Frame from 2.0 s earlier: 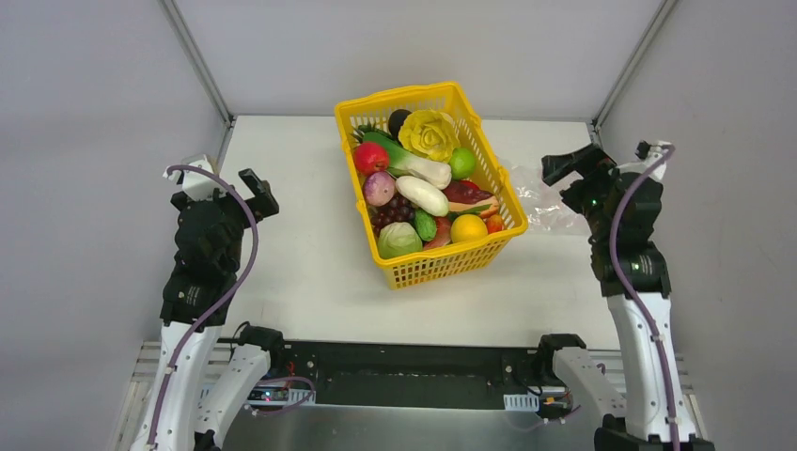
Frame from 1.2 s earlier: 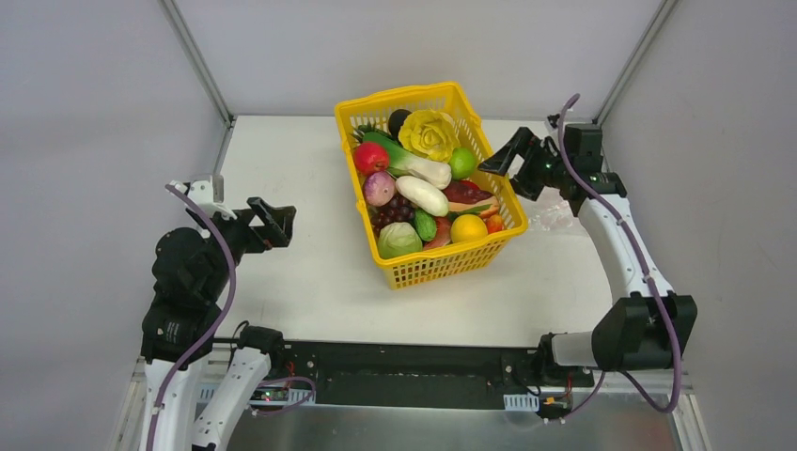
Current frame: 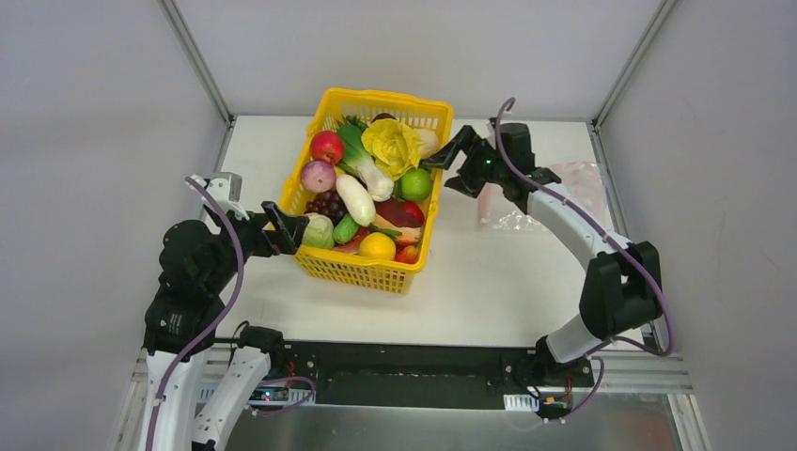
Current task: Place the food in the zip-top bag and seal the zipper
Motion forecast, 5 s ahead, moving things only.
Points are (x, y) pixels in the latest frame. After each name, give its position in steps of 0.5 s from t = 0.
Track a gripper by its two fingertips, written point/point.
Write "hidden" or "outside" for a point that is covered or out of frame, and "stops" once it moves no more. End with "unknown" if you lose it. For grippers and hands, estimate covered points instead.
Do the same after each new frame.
yellow plastic basket: (367, 189) (340, 189) (320, 189) (322, 186) (326, 176) (329, 169) stops
clear zip-top bag: (543, 197) (543, 197) (543, 197) (543, 197) (543, 197) (543, 197) (544, 197) (545, 198) (538, 203) stops
yellow napa cabbage: (397, 147) (373, 149) (355, 151) (357, 147) (365, 136) (370, 130) stops
green and white bok choy: (364, 162) (337, 162) (318, 162) (320, 158) (329, 147) (334, 141) stops
robot's left gripper: (269, 213)/(307, 215) (271, 214)/(308, 217) (243, 247)/(282, 235) (273, 255)/(307, 242) (288, 228)/(319, 214) (268, 243)/(302, 235) (281, 238)/(314, 234) (290, 233)/(321, 234) (298, 232)/(327, 237) (312, 231)/(338, 241) (327, 202)/(350, 215)
robot's right gripper: (424, 162)/(444, 181) (366, 185)/(386, 204) (377, 210)/(399, 220) (380, 224)/(403, 233) (443, 180)/(467, 198) (477, 177)/(500, 192) (488, 185)/(500, 190) (496, 196)/(500, 197) (498, 207)/(498, 207) (480, 209)/(482, 210) (468, 207)/(493, 211)

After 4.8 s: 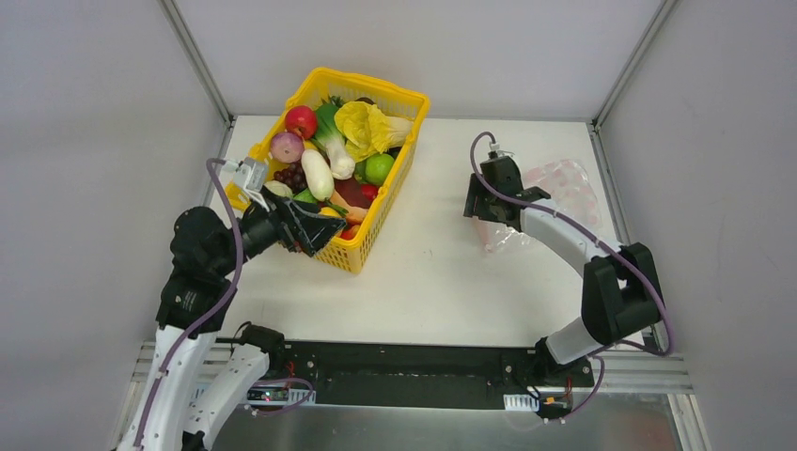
clear zip-top bag: (533, 206) (533, 206) (533, 206) (516, 216) (506, 226) (506, 225) (506, 231) (507, 238) (506, 240) (502, 240) (496, 237)
robot's left gripper: (321, 204)/(345, 217) (309, 224)/(337, 238) (311, 229)/(340, 240) (325, 203)/(349, 215) (387, 217)/(417, 244) (402, 234)/(434, 248) (431, 239)/(460, 249) (455, 245)/(461, 247) (438, 235)/(439, 235) (418, 229)/(450, 240) (362, 202)/(400, 215)
robot's right gripper: (469, 209)/(491, 213) (467, 201)/(495, 204) (482, 211)/(492, 212) (479, 227)/(479, 227) (463, 237)/(463, 237) (466, 226)/(466, 226) (472, 239)/(472, 239) (482, 242)/(482, 242) (503, 238)/(504, 238) (489, 241)/(489, 241) (479, 237)/(479, 237)

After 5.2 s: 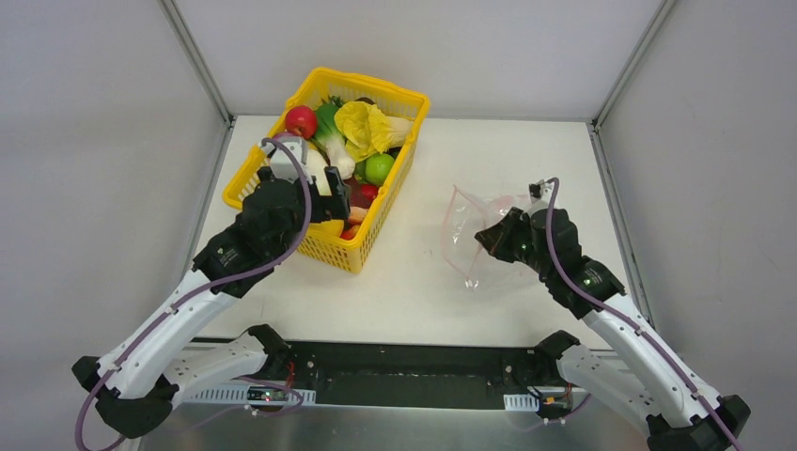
clear zip-top bag: (494, 237) (494, 237) (494, 238) (494, 238) (494, 238) (495, 238) (496, 238) (497, 237) (498, 238) (500, 250) (505, 255)
yellow napa cabbage: (370, 130) (370, 130) (370, 130) (371, 130) (372, 132) (361, 121) (359, 148) (391, 201) (432, 238) (434, 243) (439, 243)
robot's left gripper: (306, 184)/(348, 186) (300, 154)/(341, 152) (355, 117)/(392, 121) (363, 129)/(392, 132) (379, 132)/(380, 133) (368, 117)/(368, 117) (345, 130)/(345, 130) (407, 229)/(407, 229) (429, 237)/(429, 237) (440, 243)/(440, 243) (443, 246)/(443, 246)
robot's right gripper: (477, 235)/(477, 235) (477, 235)/(477, 235) (477, 238)/(477, 238) (479, 240)/(479, 240) (477, 238)/(477, 238) (478, 240)/(478, 240) (478, 239)/(479, 239) (482, 235)/(482, 235) (480, 237)/(480, 237) (474, 242)/(474, 242) (470, 252)/(470, 252)

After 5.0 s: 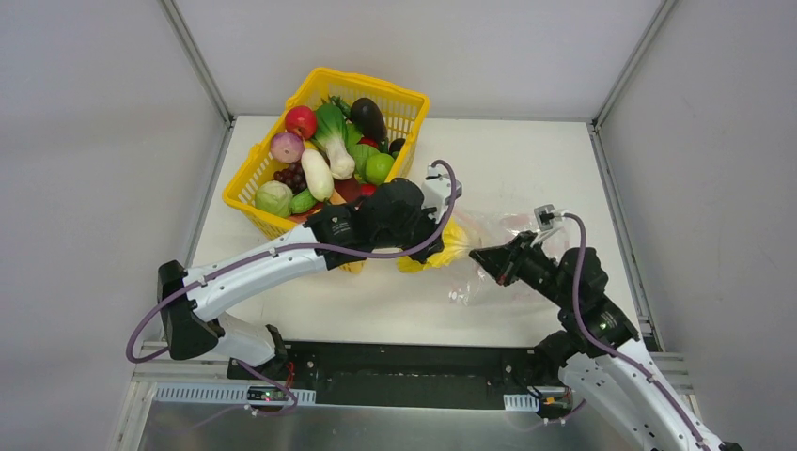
clear zip-top bag: (506, 255) (502, 265) (494, 266) (488, 253) (486, 262) (478, 277) (475, 273) (471, 273) (464, 235) (462, 207) (464, 213)
yellow napa cabbage: (440, 243) (448, 253) (448, 262) (445, 260) (445, 256) (446, 253) (450, 253) (451, 254) (452, 228) (460, 211) (463, 218)
robot's left gripper: (444, 246)/(444, 246) (462, 250)/(462, 250) (467, 261)/(467, 261) (447, 253)/(447, 253) (465, 245)/(465, 245) (434, 236)/(451, 260) (399, 239)/(422, 255) (413, 251)/(420, 255) (438, 206)/(438, 206) (437, 192)/(437, 192) (402, 171)/(432, 180)
robot's right gripper: (470, 252)/(470, 252) (469, 250)/(470, 250) (462, 260)/(462, 260) (452, 260)/(452, 260) (450, 258)/(450, 258) (457, 240)/(457, 240) (460, 234)/(460, 234) (463, 235)/(463, 235) (474, 207)/(475, 207) (484, 194)/(484, 194) (475, 194)/(475, 194)

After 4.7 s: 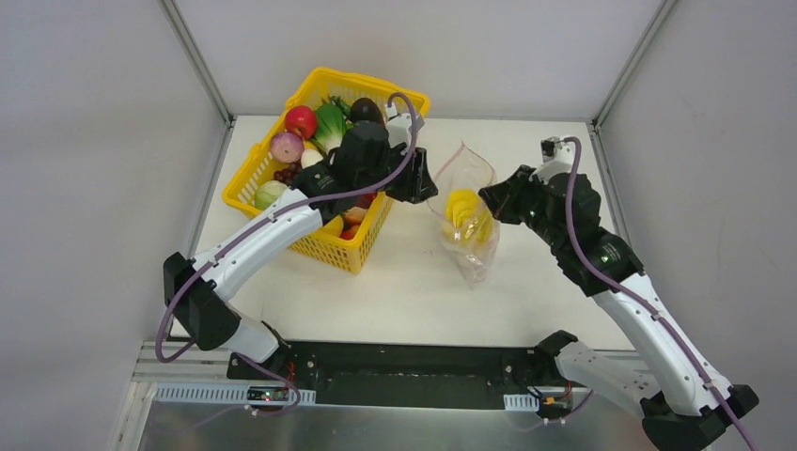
clear zip-top bag: (466, 213) (462, 214) (458, 216) (456, 218) (456, 220) (456, 221) (453, 223) stops
yellow napa cabbage: (468, 218) (461, 219) (457, 220) (455, 222) (451, 222) (450, 223) (447, 224) stops
green and white bok choy: (334, 141) (334, 141) (334, 141) (334, 141) (341, 141) (329, 162) (322, 175) (345, 180) (352, 182) (352, 182) (346, 179)
robot's left gripper: (426, 185)/(438, 190) (375, 163)/(410, 172) (332, 136)/(368, 134) (324, 144)/(355, 140) (341, 147)/(346, 147) (346, 151)/(349, 151) (303, 191)/(328, 186) (294, 164)/(335, 161) (327, 162)/(363, 165) (351, 163)/(370, 164) (351, 158)/(352, 158)
robot's right gripper: (482, 190)/(482, 190) (470, 195)/(470, 195) (464, 199)/(464, 199) (462, 202)/(462, 202) (463, 205)/(463, 205) (463, 208)/(463, 208) (457, 210)/(457, 210) stops

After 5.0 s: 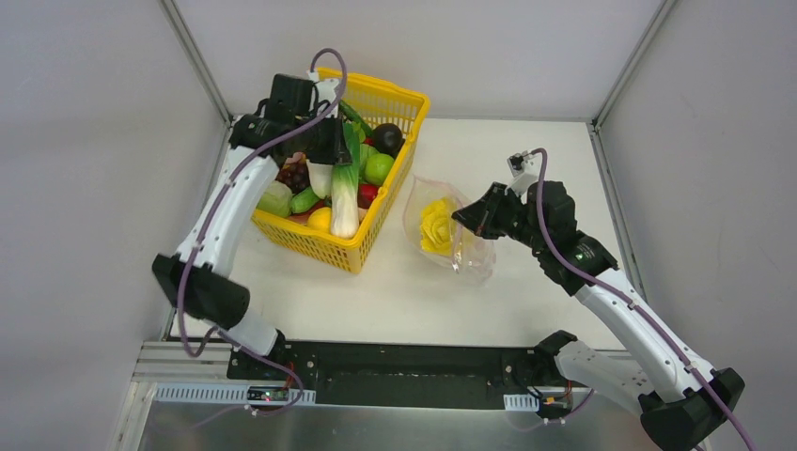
clear zip-top bag: (450, 228) (450, 225) (451, 224) (451, 223) (453, 223) (455, 224) (457, 227) (459, 230) (460, 234) (462, 237) (463, 240)
yellow napa cabbage: (443, 228) (445, 225) (447, 224) (449, 223) (452, 224) (456, 226) (461, 232) (467, 237) (468, 240) stops
green and white bok choy: (346, 179) (354, 163) (383, 163) (419, 177) (427, 189) (432, 201) (432, 205) (432, 209) (425, 217) (422, 227) (420, 235)
robot's left gripper: (351, 158)/(352, 159) (328, 127)/(329, 127) (378, 142)/(379, 142) (412, 154)/(413, 154) (414, 162)/(415, 162) (422, 181)/(423, 181) (427, 193)/(431, 193) (402, 180)/(444, 191) (392, 164)/(424, 184) (382, 194)/(408, 218) (390, 202)/(412, 226)
robot's right gripper: (454, 214)/(454, 214) (454, 208)/(455, 208) (453, 203)/(453, 203) (452, 203)/(452, 203) (450, 197)/(450, 197) (454, 193)/(454, 193) (459, 194)/(459, 194) (455, 197)/(455, 197) (449, 202)/(449, 202) (452, 208)/(452, 208) (459, 210)/(459, 210)

